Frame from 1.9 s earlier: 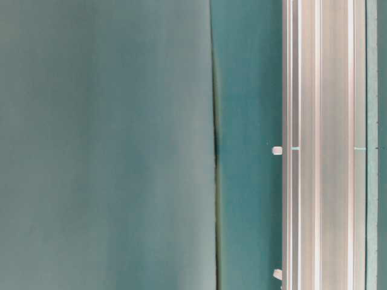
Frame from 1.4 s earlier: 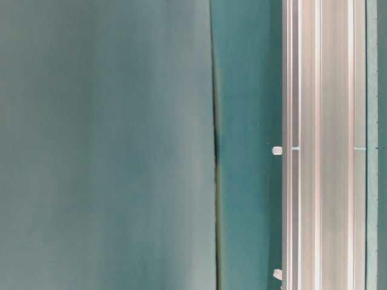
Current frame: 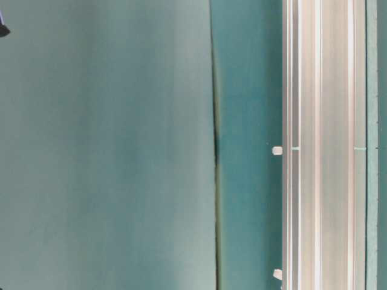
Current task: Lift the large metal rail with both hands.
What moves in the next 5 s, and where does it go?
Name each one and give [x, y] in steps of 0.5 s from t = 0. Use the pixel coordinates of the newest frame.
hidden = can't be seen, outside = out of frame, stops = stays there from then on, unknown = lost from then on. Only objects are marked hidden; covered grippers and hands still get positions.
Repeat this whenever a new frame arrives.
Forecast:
large metal rail: [324, 148] [324, 148] [324, 148] [324, 148] [324, 148] [324, 148] [322, 147] [310, 145] [197, 140] [53, 142] hidden

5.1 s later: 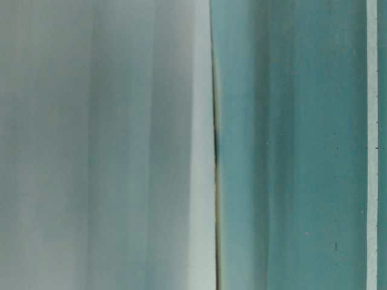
large metal rail: hidden hidden [26, 151] [149, 155] [239, 158] [290, 149] [312, 147] [321, 149] [324, 148] stops

